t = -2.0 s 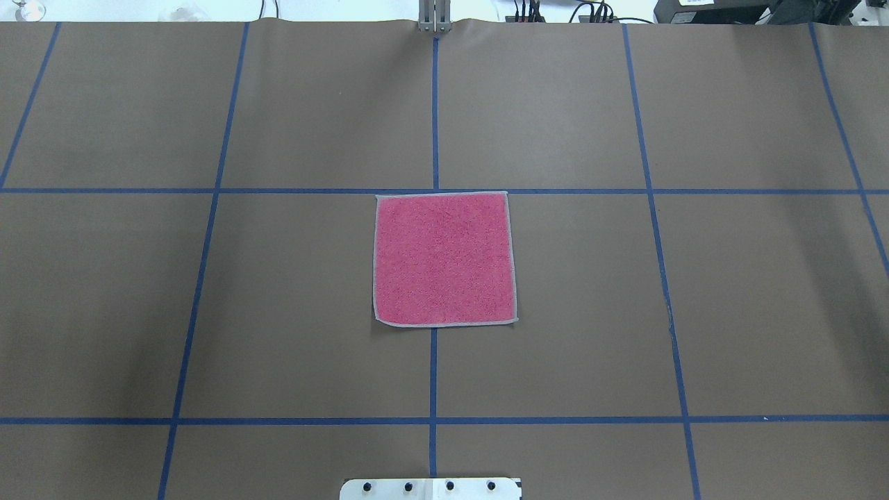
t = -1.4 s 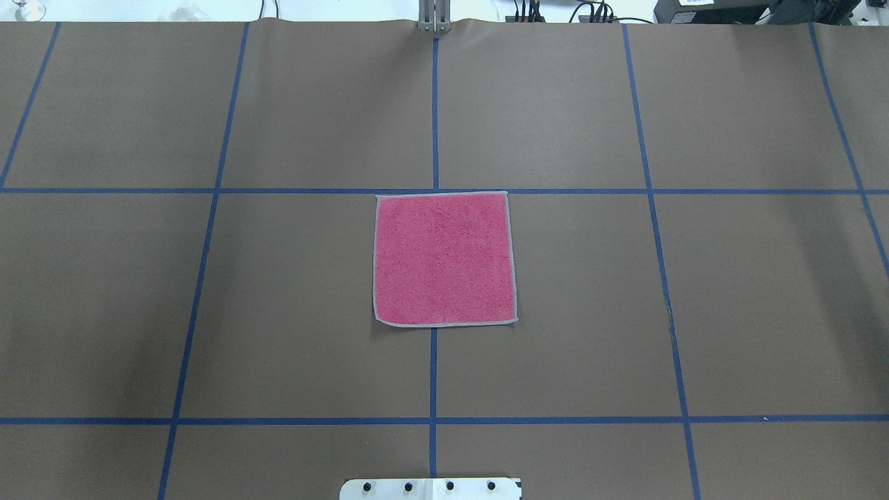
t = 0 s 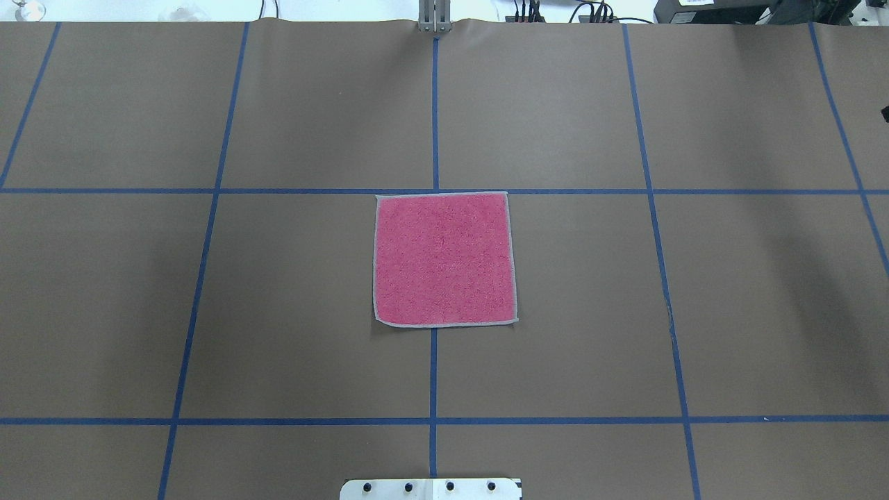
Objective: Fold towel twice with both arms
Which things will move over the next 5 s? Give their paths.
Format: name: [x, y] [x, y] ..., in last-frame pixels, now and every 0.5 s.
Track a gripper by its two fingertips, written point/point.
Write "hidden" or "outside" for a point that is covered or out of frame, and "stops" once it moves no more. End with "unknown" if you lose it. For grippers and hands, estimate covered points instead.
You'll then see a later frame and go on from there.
robot's left gripper: outside [111, 128]/[164, 119] [260, 218]/[306, 193] [344, 295]/[388, 268] [366, 327]/[408, 304] [369, 334]/[407, 314] [376, 332]/[401, 318] [377, 327]/[396, 317] [385, 320]/[385, 320] stops
robot's right gripper: [887, 117]/outside [767, 119]/[817, 105] [674, 153]/[721, 154] [614, 184]/[659, 195] [592, 204]/[636, 214] [578, 219]/[623, 229] [569, 230]/[614, 240] [565, 236]/[610, 246] [557, 249]/[602, 259] [529, 259]/[575, 274] [502, 285]/[547, 299]

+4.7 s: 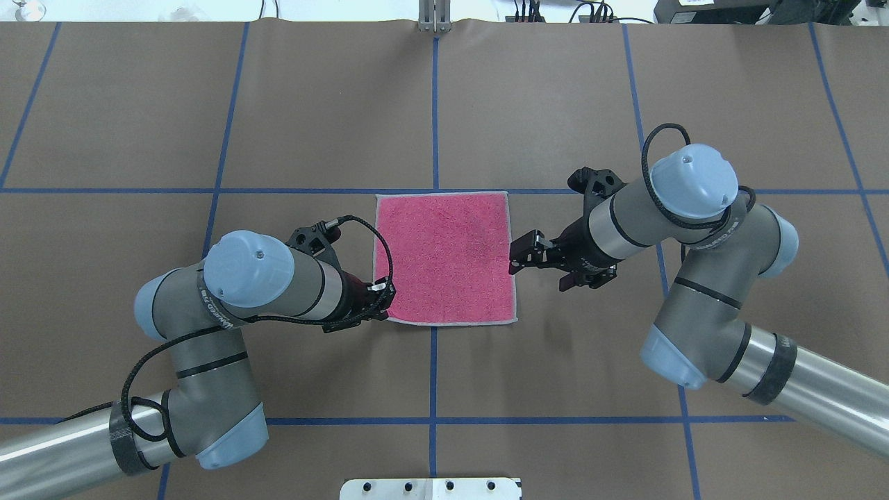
robot's left gripper: [385, 315]/[385, 315] [385, 313]/[385, 313] [384, 311]/[384, 311] [385, 311]/[385, 311] [385, 311]/[386, 311] [386, 311]/[386, 311] [387, 311]/[387, 311] [388, 310]/[389, 310] [389, 310]/[389, 309] [388, 306]/[389, 306] [392, 276]/[393, 276]
robot's right gripper: [513, 270]/[560, 285] [500, 290]/[543, 303] [499, 304]/[533, 313] [498, 311]/[532, 320] [497, 312]/[530, 320] [497, 312]/[528, 320] [496, 311]/[527, 320] [498, 313]/[523, 320] [504, 316]/[517, 319] [509, 316]/[509, 316] [513, 293]/[513, 293]

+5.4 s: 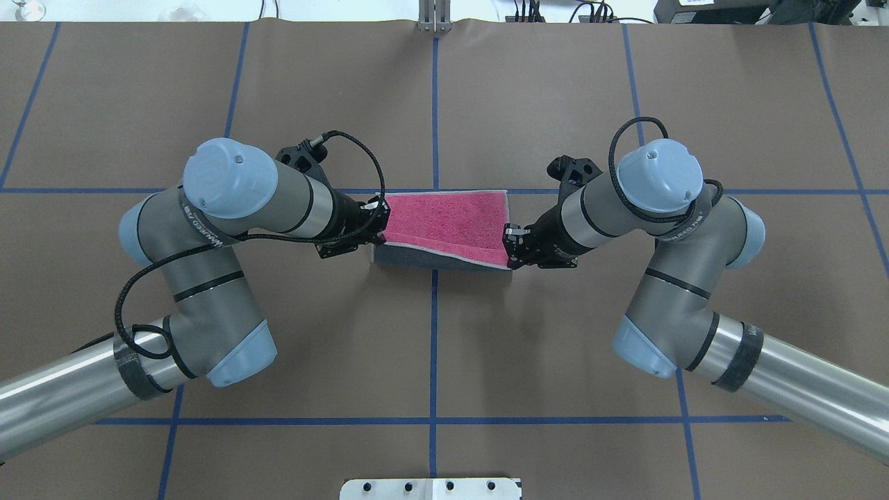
robot's left gripper: [382, 240]/[382, 240] [388, 228]/[388, 228] [384, 225]/[384, 225] [378, 222]/[378, 222] [373, 216]/[373, 216] [382, 205]/[382, 205] [384, 203]/[384, 203] [377, 207]/[393, 195] [361, 203]/[399, 173] [332, 167]/[371, 132] [318, 153]/[357, 118]
robot's right gripper: [511, 264]/[512, 264] [499, 229]/[499, 229] [502, 210]/[503, 211] [502, 205]/[502, 205] [498, 199]/[498, 199] [501, 197]/[501, 197] [502, 198]/[502, 198] [497, 192]/[509, 198] [487, 179]/[527, 198] [490, 190]/[532, 213] [493, 206]/[536, 229]

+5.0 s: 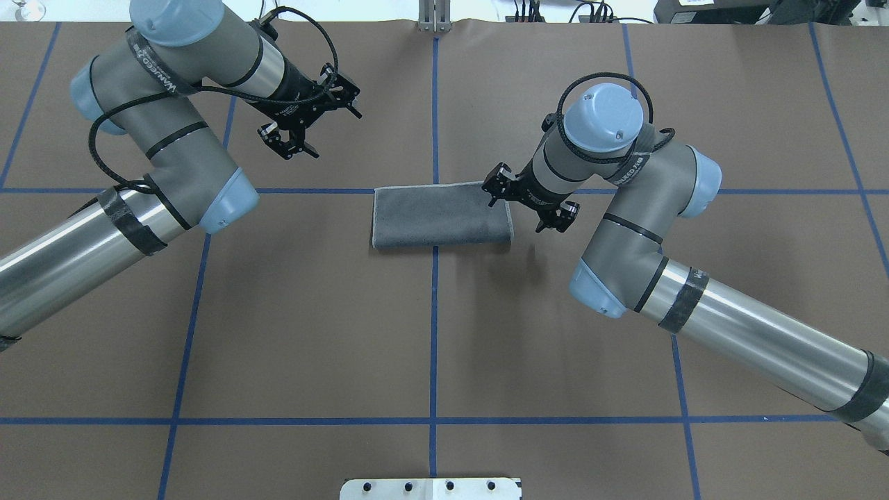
pink and gray towel: [442, 215] [442, 215] [442, 216] [443, 216] [437, 230] [428, 253] [409, 264] [396, 272] [394, 279] stops
robot's left gripper: [318, 154]/[357, 118] [316, 152]/[355, 116] [316, 152]/[355, 116] [315, 152]/[354, 116] [313, 149]/[352, 112] [308, 146]/[346, 109] [302, 150]/[340, 113] [300, 149]/[339, 113] [303, 151]/[342, 115] [328, 171]/[366, 134] [377, 231]/[413, 194]
robot's right gripper: [494, 204]/[537, 227] [484, 224]/[527, 246] [487, 229]/[523, 248] [498, 237]/[512, 244] [506, 248]/[507, 248] [448, 294]/[449, 294] [387, 311]/[388, 311] [366, 308]/[368, 309] [353, 285]/[390, 299] [441, 220]/[490, 241] [530, 184]/[576, 198]

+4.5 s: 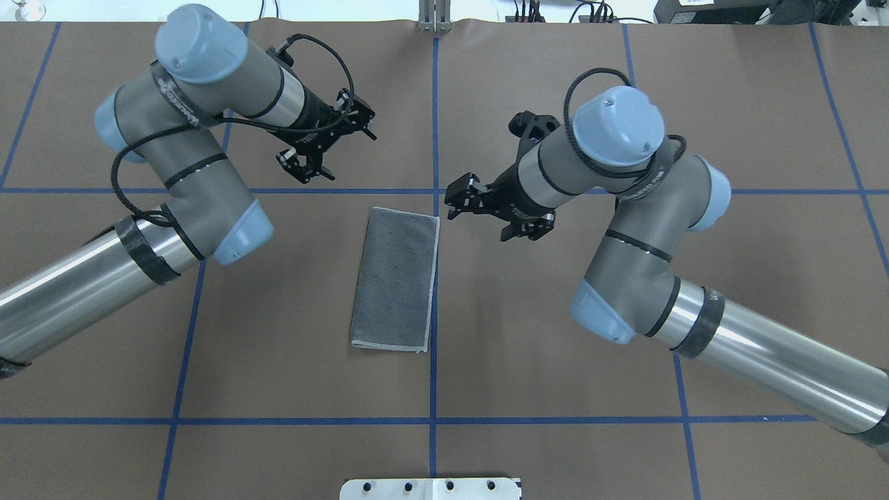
robot's left gripper: [333, 176]/[371, 139] [379, 236]/[416, 199] [388, 262]/[425, 228] [378, 267]/[415, 234] [372, 268]/[408, 235] [370, 266]/[407, 234] [365, 263]/[402, 231] [354, 256]/[391, 225] [331, 256]/[369, 223] [325, 289]/[365, 257] [335, 324]/[376, 295]
robot's right gripper: [450, 216]/[499, 236] [534, 182]/[580, 196] [544, 177]/[590, 190] stops

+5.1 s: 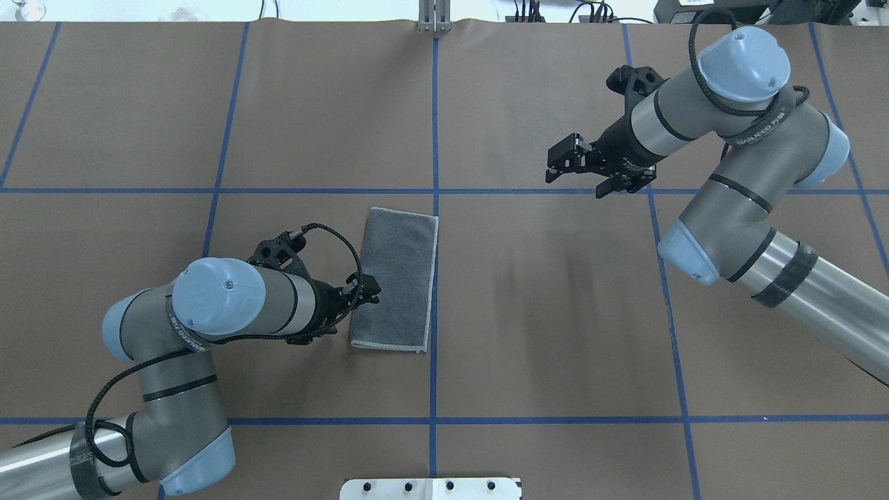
pink and gray towel: [394, 279] [394, 279] [394, 279] [395, 280] [397, 281] [401, 278] [399, 251] [402, 234] [404, 228] [403, 223] [401, 218]
robot's left gripper: [336, 328]/[376, 299] [343, 339]/[379, 314] [349, 342]/[379, 322] [364, 335]/[371, 330] [373, 334]/[374, 333] [393, 323]/[394, 323] [378, 266]/[378, 266] [390, 223]/[391, 222] [411, 205]/[412, 204] [402, 185]/[403, 185] [398, 178]/[398, 177]

